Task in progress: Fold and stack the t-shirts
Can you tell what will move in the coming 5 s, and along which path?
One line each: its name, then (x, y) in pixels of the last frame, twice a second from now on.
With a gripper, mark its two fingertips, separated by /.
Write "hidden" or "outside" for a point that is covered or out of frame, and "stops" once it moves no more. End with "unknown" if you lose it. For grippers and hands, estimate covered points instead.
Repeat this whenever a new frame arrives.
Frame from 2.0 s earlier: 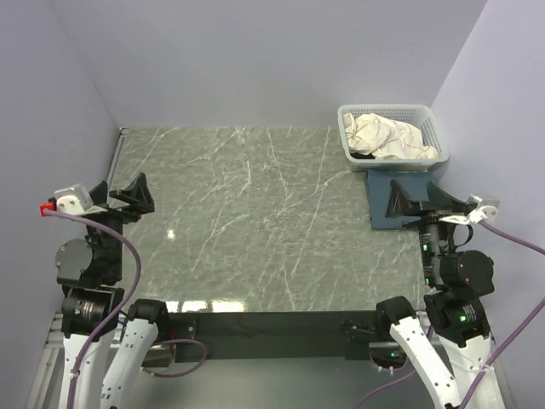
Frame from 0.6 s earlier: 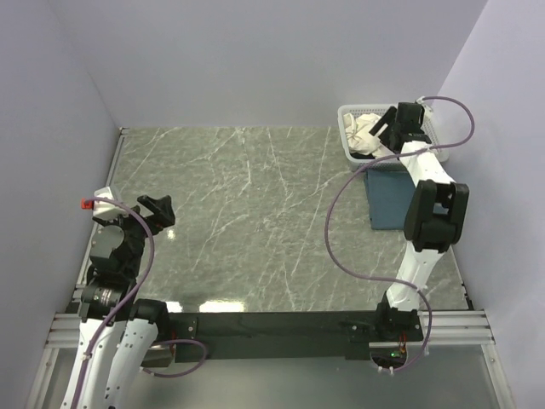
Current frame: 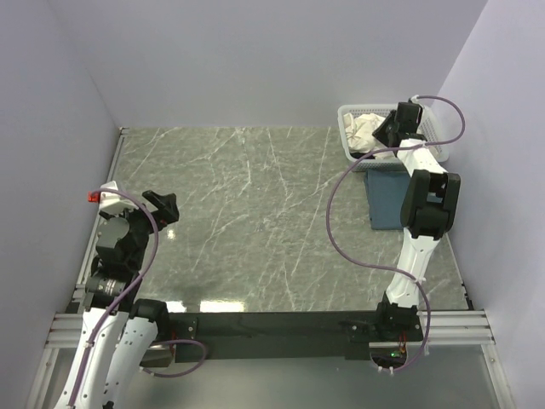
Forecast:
cream t-shirt: (387, 137) (368, 119) (307, 131) (263, 191) (255, 207) (255, 207) (255, 207) (255, 207) (264, 203) (273, 204) (270, 204)
robot's left gripper: (145, 205)/(172, 194) (149, 204)/(176, 194) (149, 204)/(175, 194) (158, 206)/(183, 198) (198, 228)/(220, 221) (218, 255)/(241, 255) (221, 255)/(236, 255) (227, 250)/(227, 250) (185, 203)/(185, 203) (163, 215)/(163, 215) (162, 213)/(162, 213)
robot's right gripper: (374, 131)/(378, 135) (364, 108)/(364, 108) (300, 58)/(300, 58) (269, 119)/(275, 120) (291, 171)/(310, 174) (300, 224)/(316, 226) (285, 230)/(299, 232) (266, 230)/(277, 230) (314, 211)/(314, 211) (344, 199)/(344, 199) (317, 198)/(334, 201)

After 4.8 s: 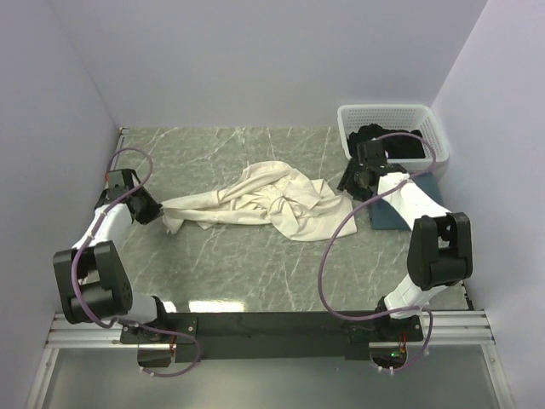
cream t-shirt: (272, 204) (268, 204) (265, 204) (258, 198) (258, 191) (255, 195) (254, 197) (254, 197) (254, 196) (260, 205) (253, 216)
robot's left gripper: (162, 212)/(162, 212) (159, 212)/(159, 212) (156, 212)/(156, 212) (145, 214)/(145, 214) (142, 216)/(142, 216) (151, 213)/(151, 213) stops
robot's right gripper: (338, 190)/(353, 197) (295, 229)/(311, 226) (295, 242)/(299, 240) (327, 175)/(327, 175) (335, 133)/(335, 133) (309, 123)/(326, 126) (279, 211)/(290, 208) (277, 215)/(289, 211) (288, 214)/(288, 214) (308, 237)/(308, 237) (314, 239)/(325, 239)

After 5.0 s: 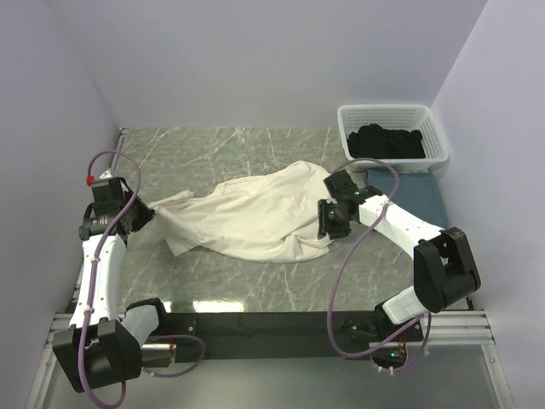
robot's left gripper: (153, 213)/(153, 213) (155, 217)/(155, 217) (155, 217)/(155, 217) (156, 217)/(156, 217) (157, 217)/(157, 217) (156, 206)/(159, 204) (139, 223)/(152, 208) (142, 238)/(158, 224) (143, 237)/(158, 226) (150, 226)/(155, 223) (158, 228)/(158, 228)
robot's right gripper: (317, 237)/(329, 238) (326, 232)/(338, 234) (326, 189)/(326, 189) (313, 176)/(328, 177) (316, 226)/(328, 229) (334, 216)/(346, 222) (332, 217)/(344, 223) (329, 222)/(341, 227) (329, 223)/(341, 228) (331, 225)/(343, 229) (332, 225)/(348, 232)

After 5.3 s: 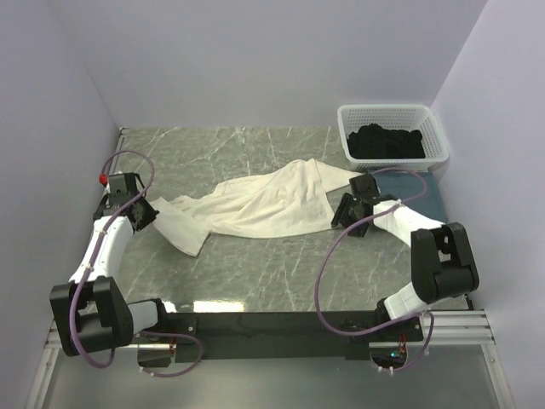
cream t-shirt: (254, 207) (254, 207) (250, 193) (235, 132) (229, 152) (223, 206) (246, 230) stops
robot's left gripper: (152, 219)/(152, 219) (151, 219)/(151, 219) (140, 193)/(140, 193) (46, 63)/(46, 63) outside (58, 56)/(58, 56) (157, 142)/(157, 142) (161, 128)/(161, 128) (163, 131)/(163, 131) (147, 158)/(168, 142) (156, 236)/(176, 219)
robot's right gripper: (332, 226)/(348, 233) (322, 221)/(336, 226) (328, 205)/(328, 205) (385, 73)/(385, 73) (421, 102)/(421, 102) (369, 116)/(369, 116) (335, 167)/(335, 167) (337, 151)/(337, 151) (337, 150)/(337, 150) (328, 160)/(340, 163) (324, 224)/(336, 227)

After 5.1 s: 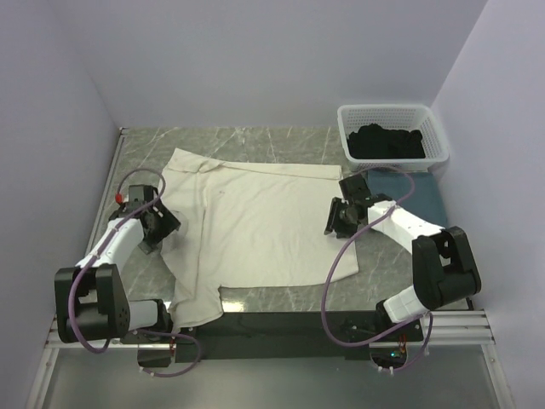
robot's left gripper: (158, 246)/(176, 229) (166, 251)/(170, 247) (139, 242)/(139, 242) (131, 239)/(138, 232) (136, 202)/(152, 183) (155, 163)/(163, 154) (166, 159)/(173, 152) (166, 162)/(173, 156) (174, 157)/(175, 157) (171, 151)/(171, 151) (166, 138)/(166, 138)
robot's right gripper: (325, 232)/(337, 235) (326, 238)/(336, 243) (329, 236)/(338, 241) (338, 236)/(348, 241) (336, 208)/(347, 212) (328, 204)/(338, 208) (322, 202)/(332, 205) (319, 201)/(329, 204) (319, 202)/(328, 205) (322, 177)/(332, 181) (324, 165)/(333, 175)

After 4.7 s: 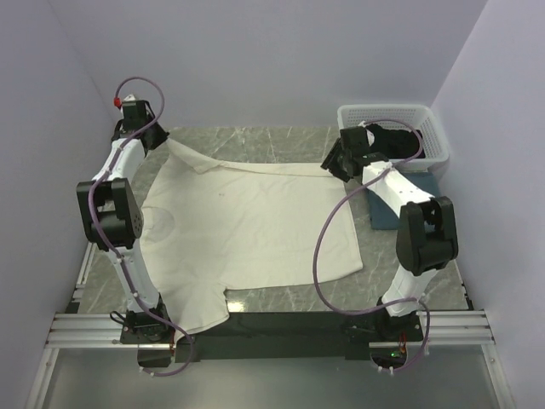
robot's left gripper: (166, 137)/(166, 137) (167, 142)/(167, 142) (168, 145)/(168, 145) (165, 148)/(165, 148) (165, 149)/(165, 149) (164, 149)/(164, 149) (161, 150)/(161, 150) (153, 161)/(153, 161) (151, 184)/(151, 184) (160, 222)/(160, 222) (162, 226)/(162, 226)
robot's right gripper: (323, 166)/(334, 173) (327, 160)/(336, 170) (322, 164)/(331, 173) (321, 168)/(330, 176) (321, 170)/(329, 178) (324, 170)/(325, 171) (325, 174)/(325, 174) (331, 168)/(331, 168) (333, 176)/(333, 176) stops

